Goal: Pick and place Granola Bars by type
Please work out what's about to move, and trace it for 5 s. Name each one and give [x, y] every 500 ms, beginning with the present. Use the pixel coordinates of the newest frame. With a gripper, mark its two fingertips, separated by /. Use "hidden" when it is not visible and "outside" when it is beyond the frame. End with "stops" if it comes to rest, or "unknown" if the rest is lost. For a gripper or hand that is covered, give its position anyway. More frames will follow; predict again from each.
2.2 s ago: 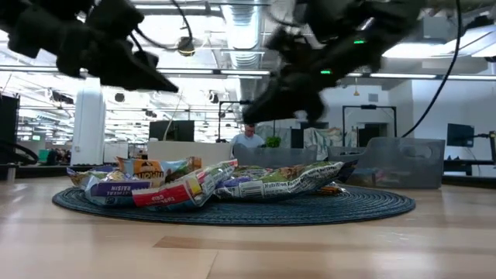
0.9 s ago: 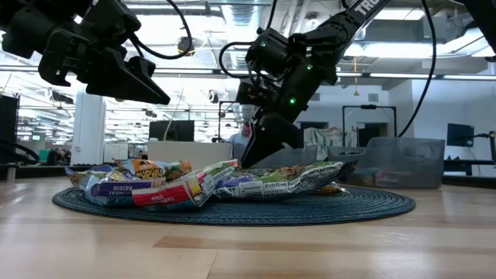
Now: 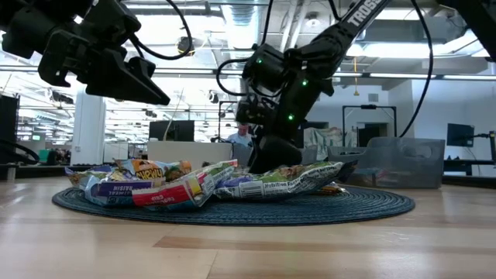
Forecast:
dark silver granola bar: [242, 175] [240, 169] [243, 146] [313, 106] [366, 103] [375, 120] [375, 143] [374, 174] stops
robot's left gripper: [169, 101]/[160, 100] [168, 104]/[158, 104] [166, 107]/[156, 107] [170, 103]/[160, 105] [177, 91]/[168, 95] [180, 86]/[171, 89] [180, 86]/[172, 89] [174, 82]/[163, 81] [166, 101]/[148, 97] [186, 114]/[179, 109] [180, 152]/[184, 149]
robot's right gripper: [250, 184]/[249, 178] [245, 172]/[245, 170] [253, 150]/[253, 149] [321, 109]/[321, 108] [375, 97]/[377, 96] [389, 130]/[391, 127] [385, 136]/[389, 131] [366, 112]/[374, 102] [362, 57]/[373, 50] [374, 68]/[384, 63] [376, 68]/[385, 63]

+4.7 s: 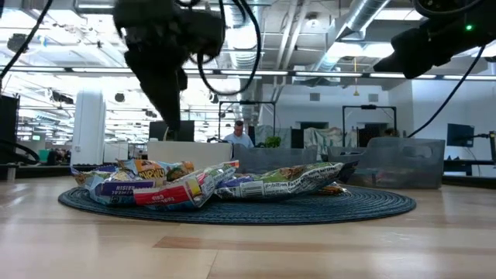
orange and blue Chewy bar: [156, 172] [156, 172] [156, 172] [156, 171] [157, 170] [166, 158] [188, 130] [196, 109] [189, 111] [193, 130] [197, 136]
robot's left gripper: [178, 130]/[177, 126] [179, 152]/[184, 150] [177, 164]/[183, 162] [178, 174]/[184, 170] [180, 172]/[180, 172] [205, 147]/[205, 147] [218, 101]/[218, 101] [198, 80]/[198, 80] [188, 86]/[188, 86] [197, 113]/[197, 113] [201, 116]/[201, 117]

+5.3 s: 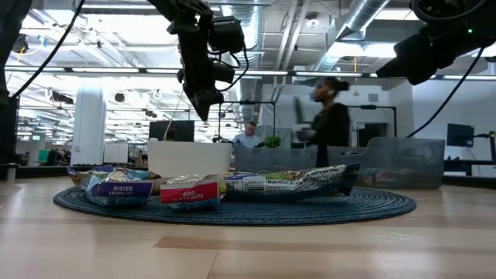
green and purple granola bar: [287, 184] [287, 184] [287, 184] [287, 184] [287, 184] [287, 184] [287, 184] [290, 185] [285, 185] [275, 163] [261, 127]
robot's left gripper: [201, 116]/[204, 119] [223, 117]/[224, 118] [212, 109]/[207, 110] [201, 112]/[197, 120] [168, 66]/[168, 69] [157, 69]/[156, 71] stops
robot's right gripper: [378, 73]/[386, 67] [377, 76]/[386, 69] [373, 84]/[381, 77] [324, 85]/[322, 81] [255, 116]/[252, 113] [223, 153]/[215, 148] [283, 171]/[264, 169] [292, 183]/[276, 179] [292, 185]/[284, 183] [284, 174]/[282, 173] [260, 117]/[259, 116]

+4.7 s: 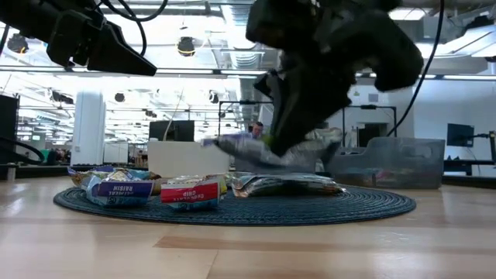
green and purple granola bar: [271, 152] [254, 111] [271, 126] [271, 146] [271, 163] stops
robot's left gripper: [157, 70]/[156, 71] [157, 70]/[156, 71] [157, 70]/[156, 71] [156, 70]/[155, 72] [156, 72]/[155, 74] [155, 74]/[153, 75] [157, 73]/[155, 73] [176, 110]/[169, 111] [152, 119]/[142, 115] [138, 160]/[115, 158] [121, 183]/[95, 182]
robot's right gripper: [279, 151]/[277, 151] [260, 113]/[260, 112] [272, 125]/[272, 125] [274, 132]/[275, 130] [267, 115]/[268, 110] [304, 68]/[302, 67] [330, 54]/[321, 58] [322, 66]/[314, 67] [327, 77]/[318, 78] stops

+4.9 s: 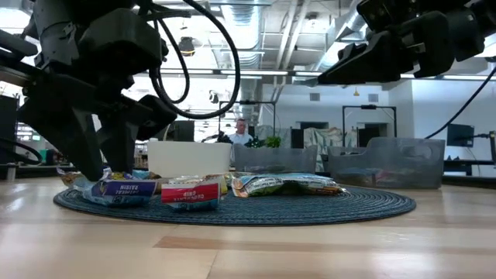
purple oatmeal raisin bar: [113, 189] [103, 186] [105, 178] [175, 138] [246, 99] [258, 107] [273, 147] [278, 157] [281, 159] stops
robot's left gripper: [126, 179]/[101, 178] [113, 186]/[92, 185] [108, 179]/[104, 179] [219, 106]/[219, 106] [263, 92]/[264, 92] [263, 105]/[264, 105] [274, 121]/[276, 122] [268, 111]/[273, 113] [232, 95]/[231, 93] [207, 103]/[200, 101] [200, 101]/[190, 99]
robot's right gripper: [328, 79]/[319, 80] [328, 80]/[319, 81] [329, 80]/[319, 81] [329, 82]/[320, 83] [329, 82]/[320, 83] [329, 83]/[320, 84] [331, 88]/[322, 89] [331, 88]/[322, 89] [328, 86]/[319, 88] [301, 98]/[293, 98] [266, 125]/[260, 125]

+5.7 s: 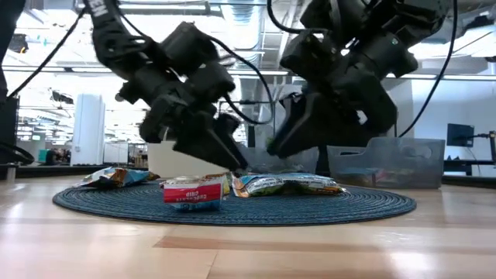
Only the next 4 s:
tan granola bar: [231, 180] [236, 175] [233, 145] [208, 98] [188, 114] hidden hidden hidden hidden
robot's left gripper: [247, 165]/[238, 167] [246, 186]/[240, 188] [254, 150]/[252, 152] [202, 95]/[202, 98] [188, 114]/[189, 116] [185, 109]/[190, 112] [151, 125]/[156, 122] [132, 109]/[121, 104] [137, 153]/[111, 158]
robot's right gripper: [279, 153]/[270, 150] [285, 152]/[277, 149] [295, 161]/[285, 158] stops

